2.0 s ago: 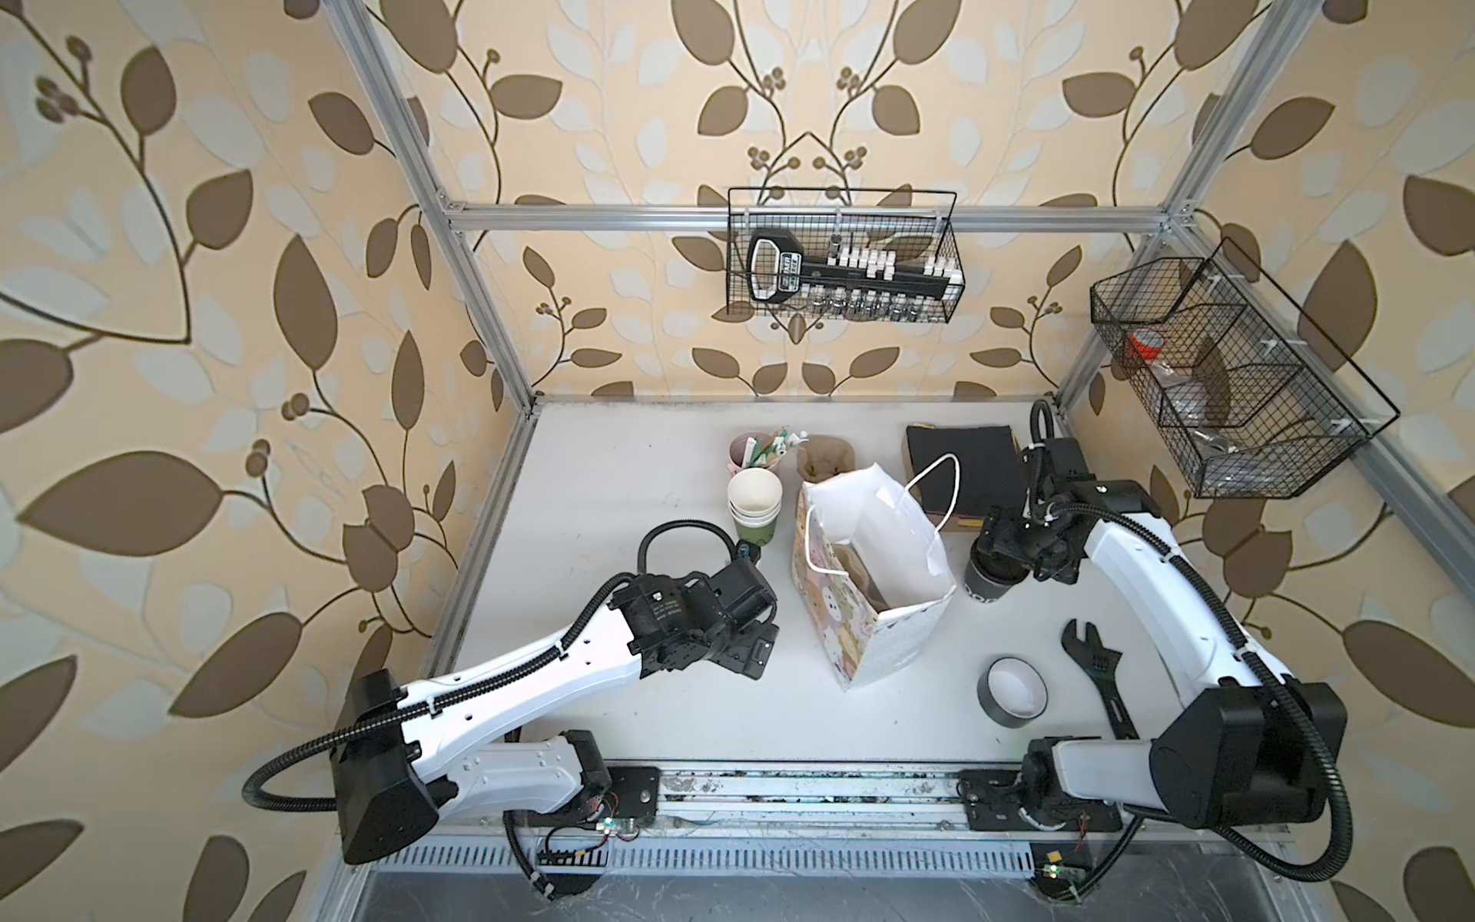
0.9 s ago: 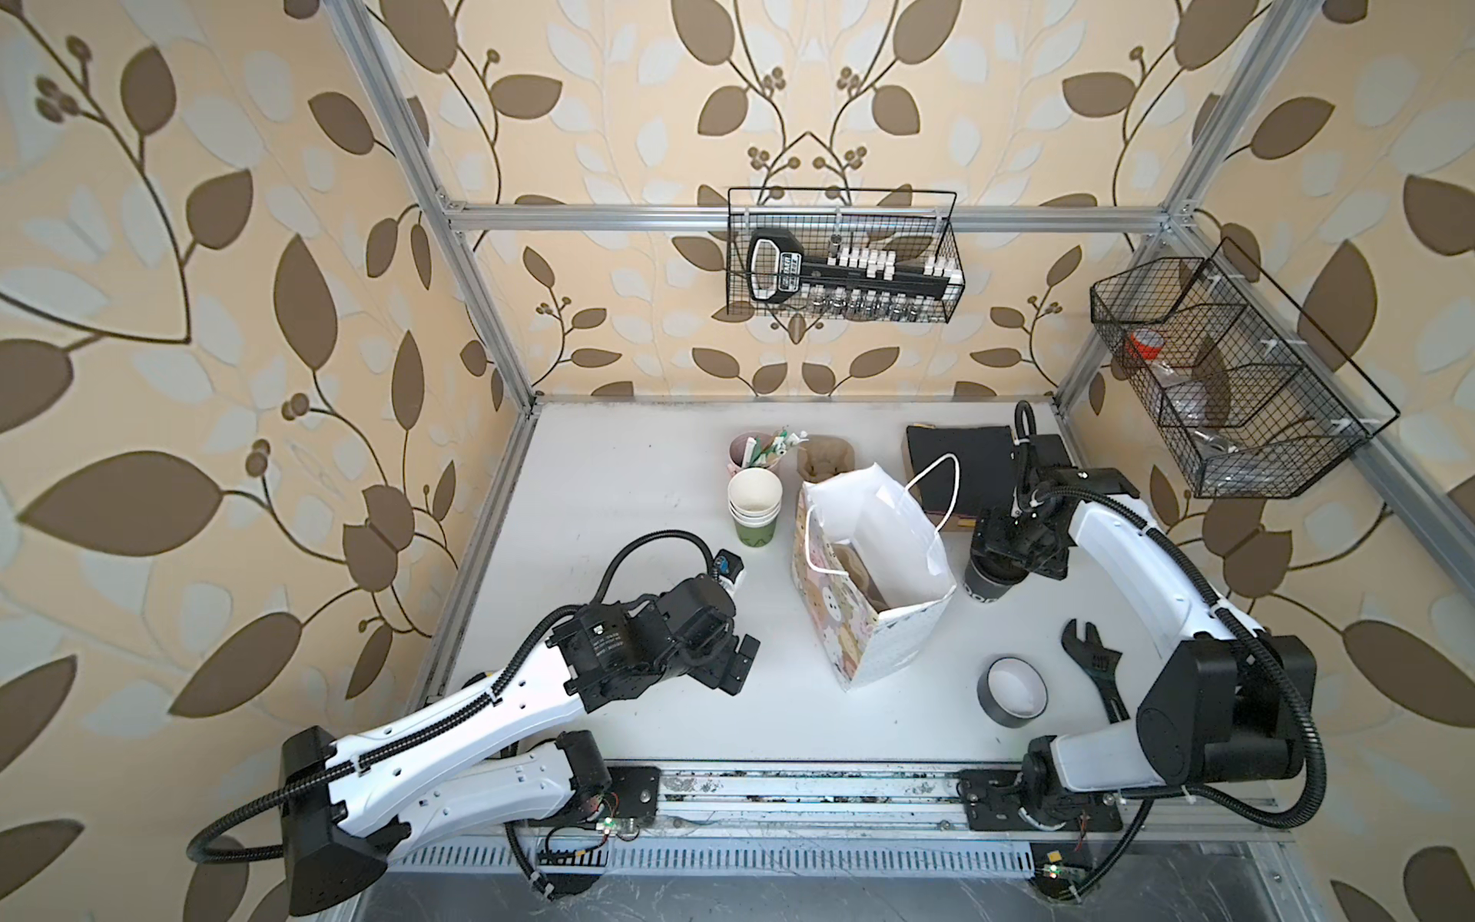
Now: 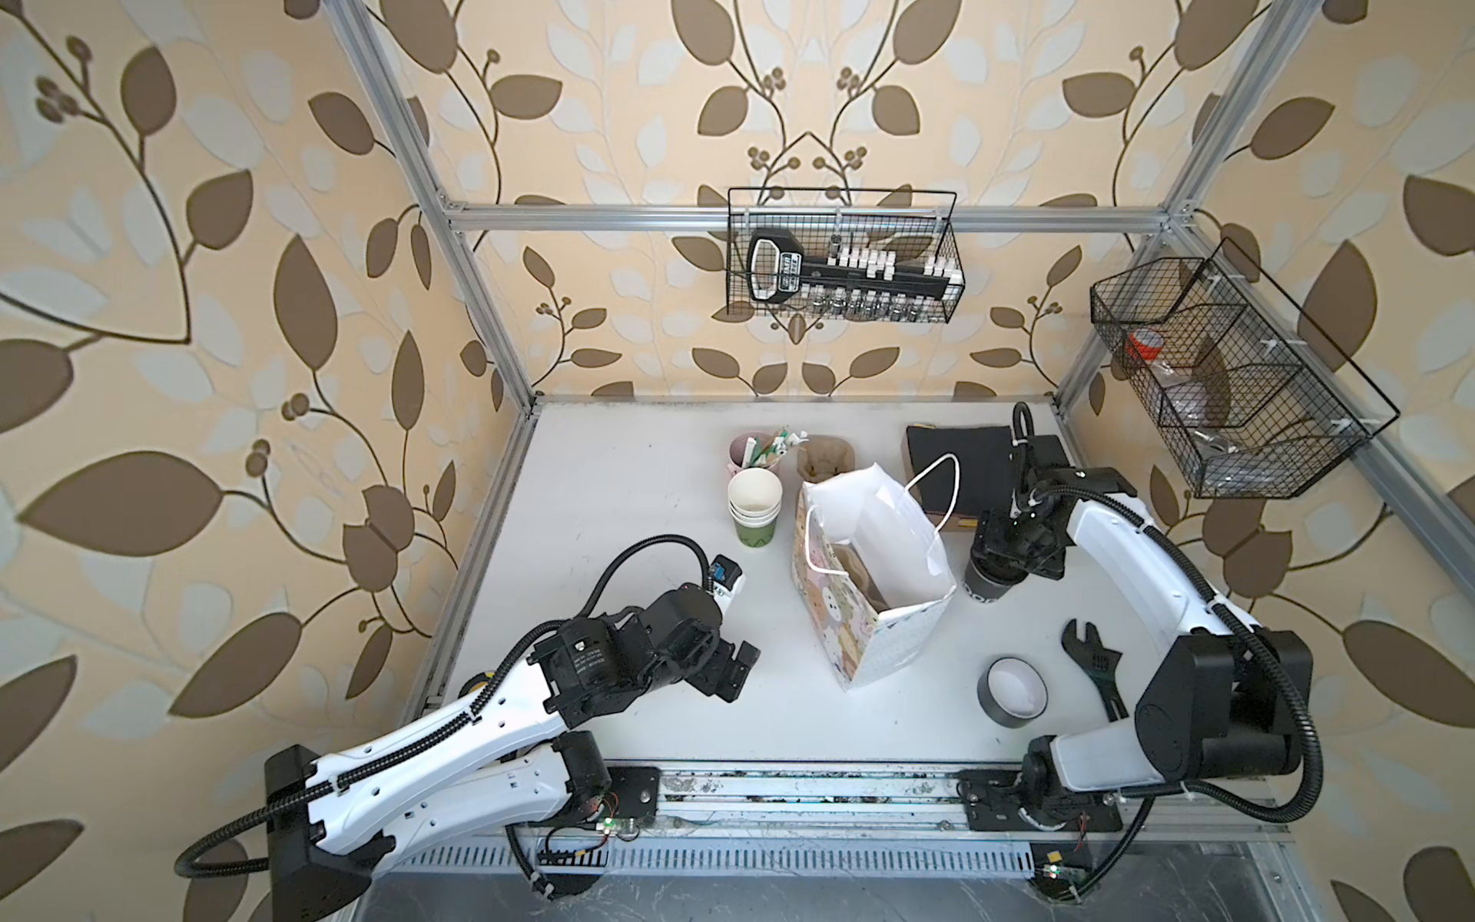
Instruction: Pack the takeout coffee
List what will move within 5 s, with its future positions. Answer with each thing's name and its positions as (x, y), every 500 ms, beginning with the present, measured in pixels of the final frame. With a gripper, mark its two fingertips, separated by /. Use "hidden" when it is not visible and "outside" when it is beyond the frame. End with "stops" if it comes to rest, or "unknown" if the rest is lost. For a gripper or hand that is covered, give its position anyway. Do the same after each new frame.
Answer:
black lidded coffee cup: (993, 567) (993, 569) (985, 586) (976, 600) (970, 609) stops
robot's right gripper: (978, 552)/(1027, 567) (981, 553)/(1027, 568) (966, 579)/(1014, 589) (952, 596)/(1009, 602) (962, 568)/(1031, 583) (960, 583)/(1020, 600) (956, 589)/(1016, 600) stops

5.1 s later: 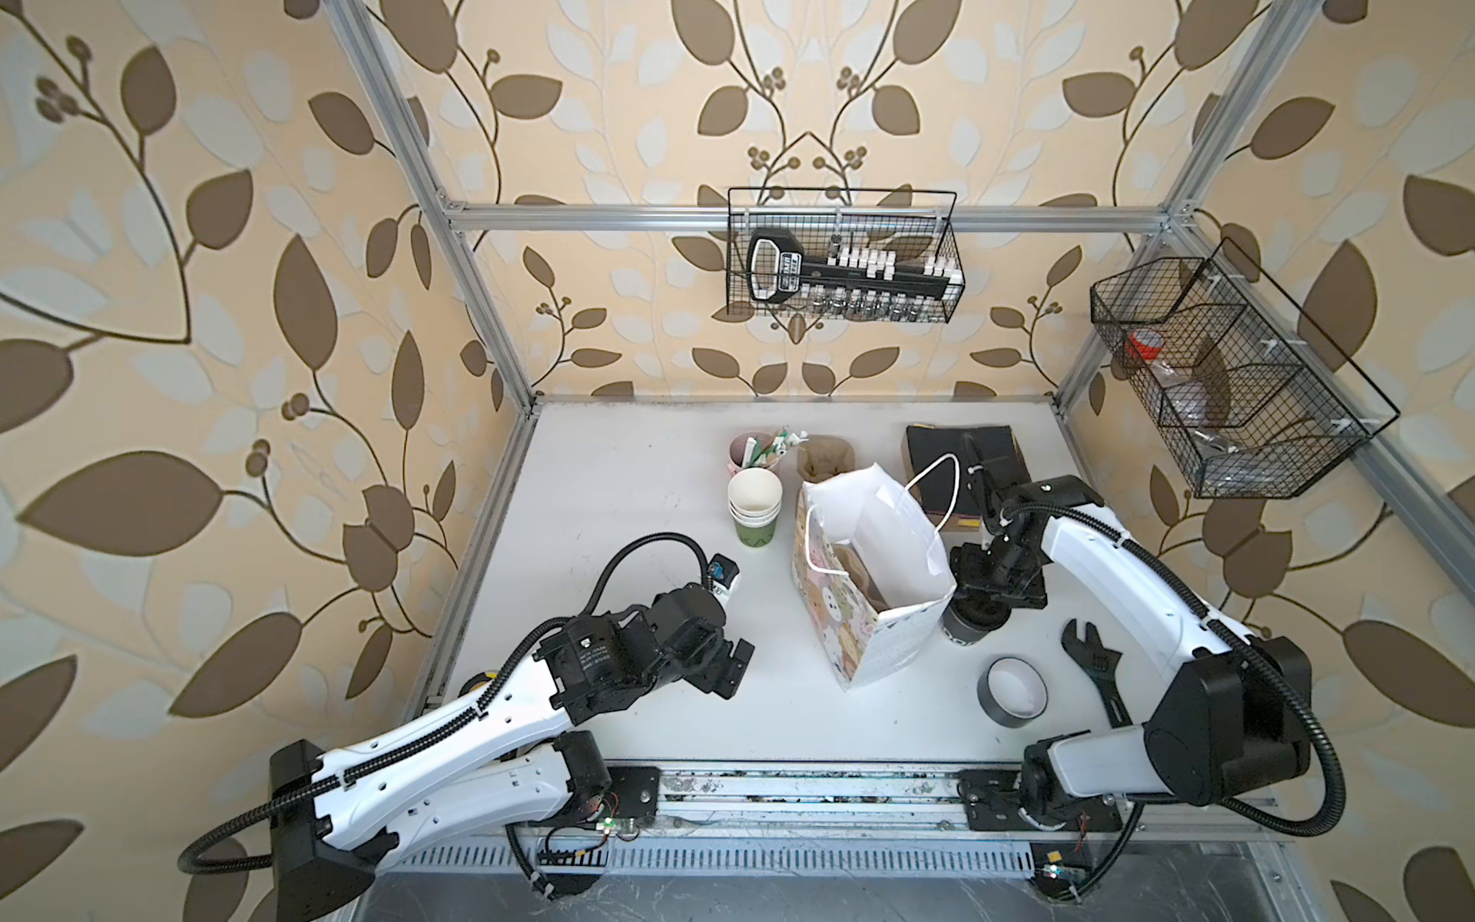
black lidded coffee cup: (975, 613) (975, 613) (973, 618) (980, 620) (994, 573) (1003, 535) (1005, 521) (938, 530) (918, 543) (897, 555) (882, 568)
robot's right gripper: (954, 596)/(1007, 605) (955, 600)/(1009, 609) (954, 601)/(1002, 610) (962, 605)/(1013, 614) (985, 561)/(1038, 572) (1009, 532)/(1059, 546) (1018, 522)/(1065, 531) (944, 533)/(994, 531) (904, 544)/(955, 539) (875, 555)/(924, 545) (865, 569)/(912, 557)

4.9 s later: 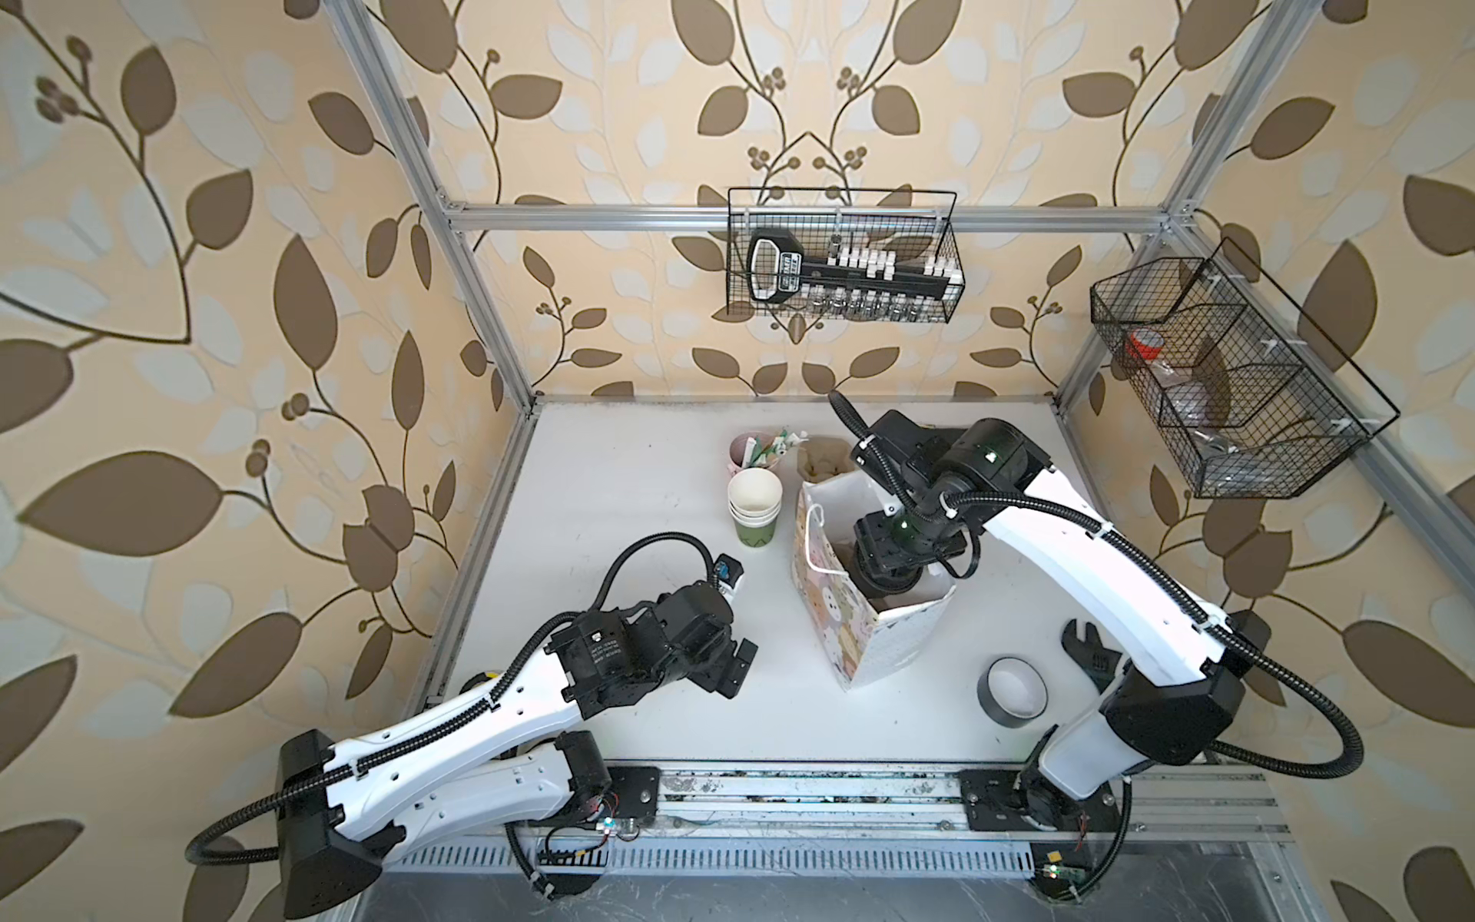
robot's right gripper: (866, 565)/(912, 552) (868, 584)/(913, 570) (867, 597)/(912, 582) (865, 611)/(909, 597) (865, 618)/(908, 605) (870, 625)/(913, 613) stops

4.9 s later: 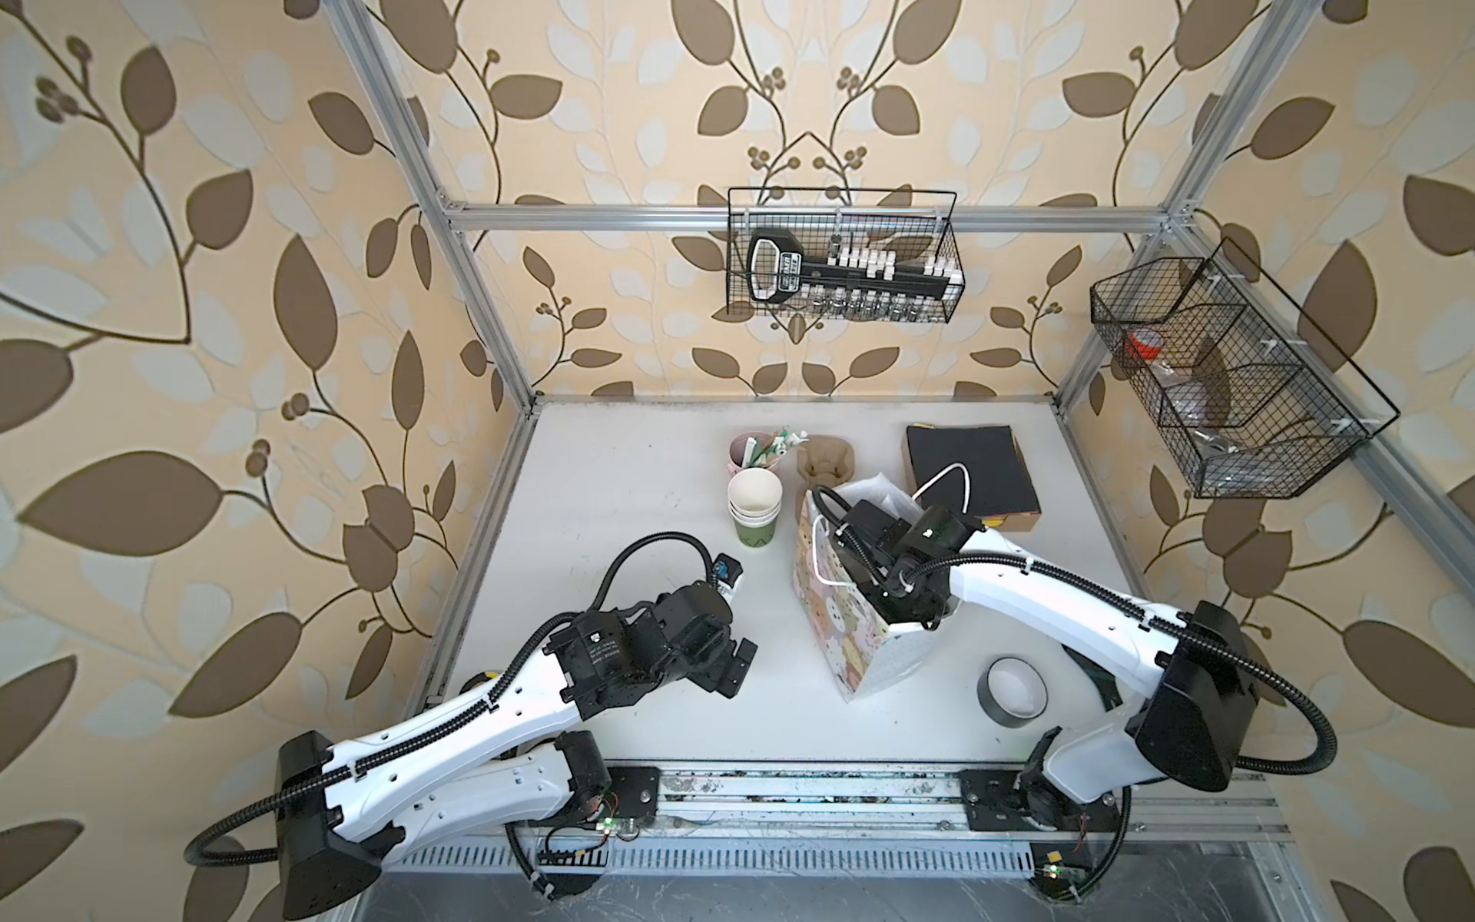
white patterned paper bag: (876, 585) (876, 585) (876, 585) (876, 585) (876, 585) (876, 585) (874, 587) (873, 589) (873, 592) (864, 600) (851, 603)
robot's right gripper: (865, 631)/(907, 618) (864, 630)/(906, 618) (863, 630)/(906, 618) (861, 630)/(907, 616) (858, 630)/(909, 614) (858, 630)/(909, 613) (854, 632)/(909, 615) (855, 629)/(912, 611) (855, 608)/(913, 590) (857, 600)/(918, 581) (844, 586)/(906, 564)

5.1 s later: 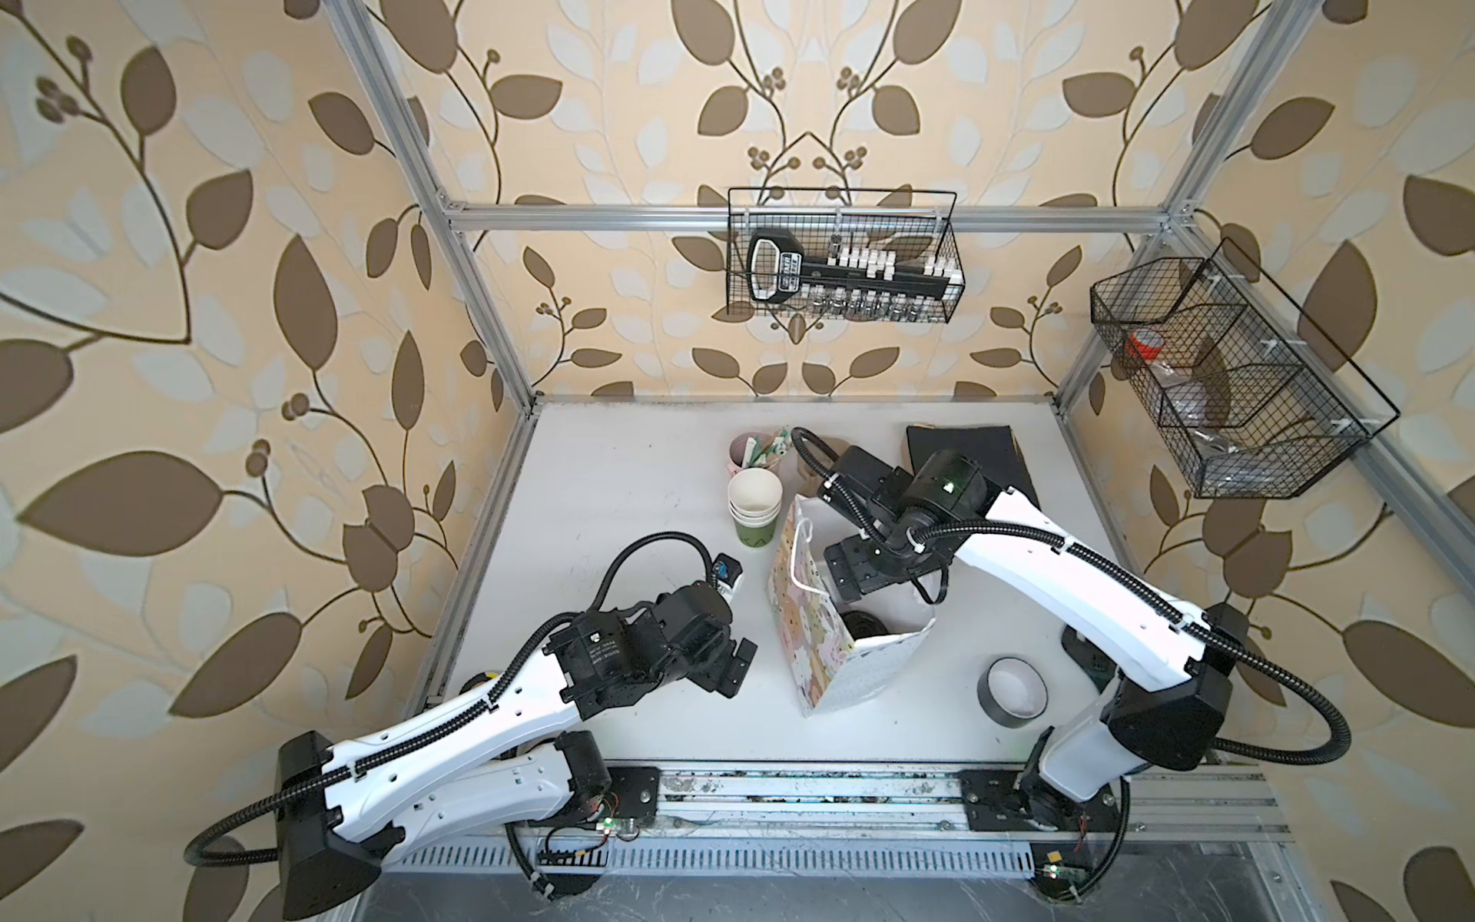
white wrapped straw: (749, 456) (749, 456) (749, 456) (749, 456) (749, 456) (749, 456) (749, 456) (747, 456) (735, 452) (678, 416) (669, 416)
robot's left gripper: (694, 618)/(751, 652) (690, 614)/(747, 647) (646, 575)/(711, 597) (674, 498)/(734, 501) (712, 459)/(757, 451) (729, 442)/(756, 435) (743, 443)/(757, 439) (750, 436)/(751, 435) (733, 425)/(735, 424) (681, 369)/(682, 368) (666, 370)/(668, 370)
robot's right gripper: (843, 583)/(905, 561) (837, 554)/(902, 533) (872, 503)/(938, 488) (923, 481)/(985, 487) (973, 546)/(1032, 570) (958, 573)/(1012, 599) (951, 575)/(1004, 600) stops

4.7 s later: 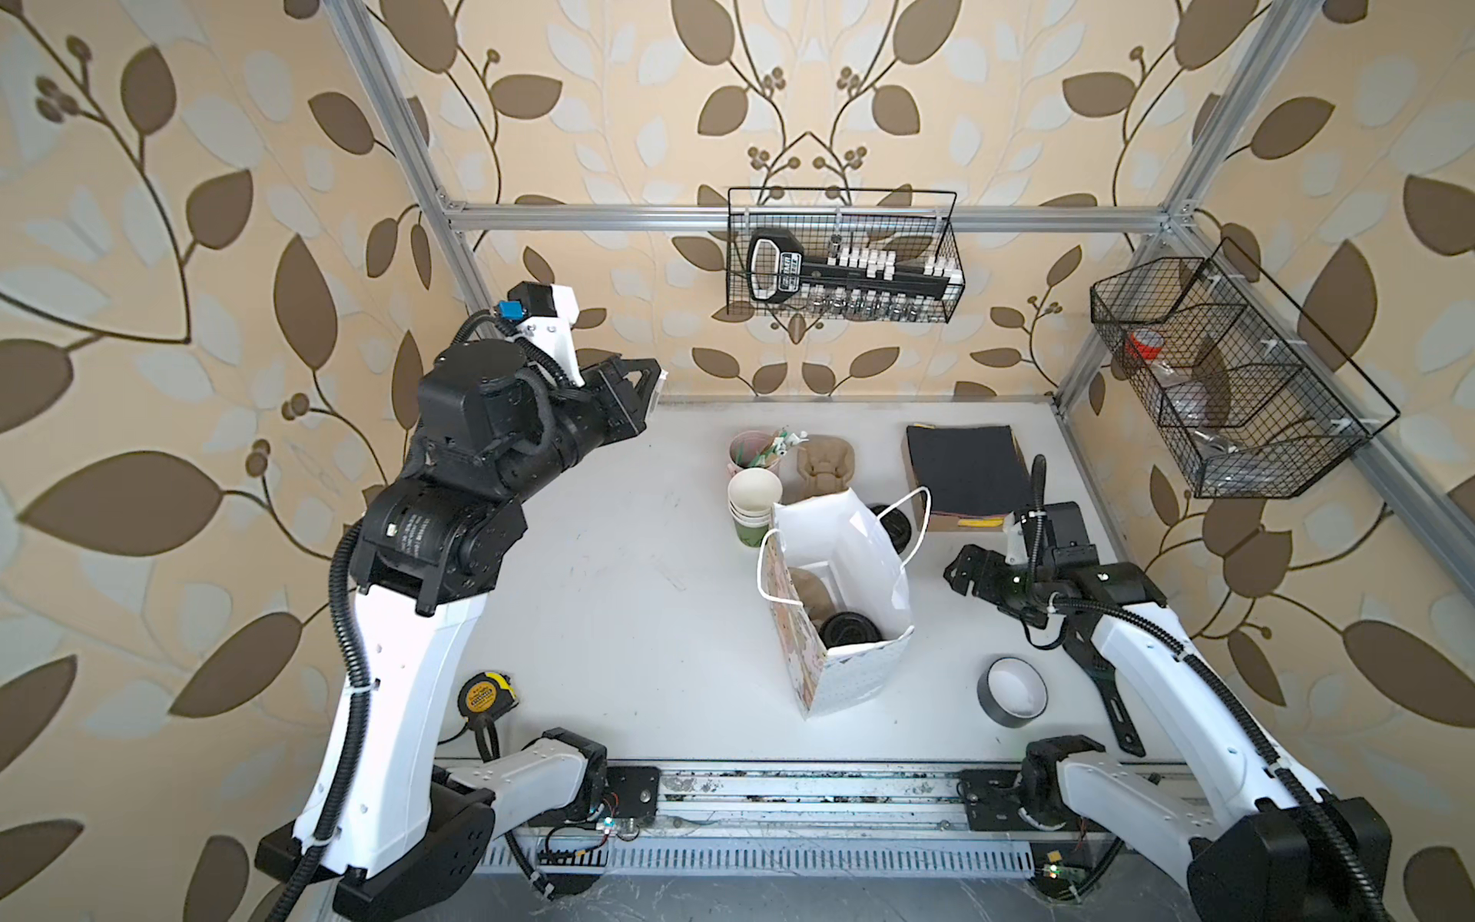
white wrapped straw: (654, 401) (679, 426) (708, 442) (764, 453) (824, 493) (829, 539) (819, 581) (811, 609) stops
robot's left gripper: (657, 366)/(659, 366) (671, 386)/(671, 385) (690, 390)/(691, 389) (796, 427)/(796, 426) (820, 469)/(821, 468) (833, 491)/(835, 490) (811, 523)/(832, 519) (765, 470)/(829, 476) (662, 514)/(733, 524) (632, 618)/(699, 618) (643, 621)/(709, 622)
robot's right gripper: (946, 573)/(999, 597) (940, 570)/(992, 594) (933, 569)/(985, 592) (931, 568)/(982, 591) (931, 566)/(983, 589) (931, 565)/(982, 587) (946, 547)/(999, 572) (957, 499)/(1007, 526) (959, 502)/(1007, 529) (957, 465)/(994, 485) (952, 475)/(982, 488)

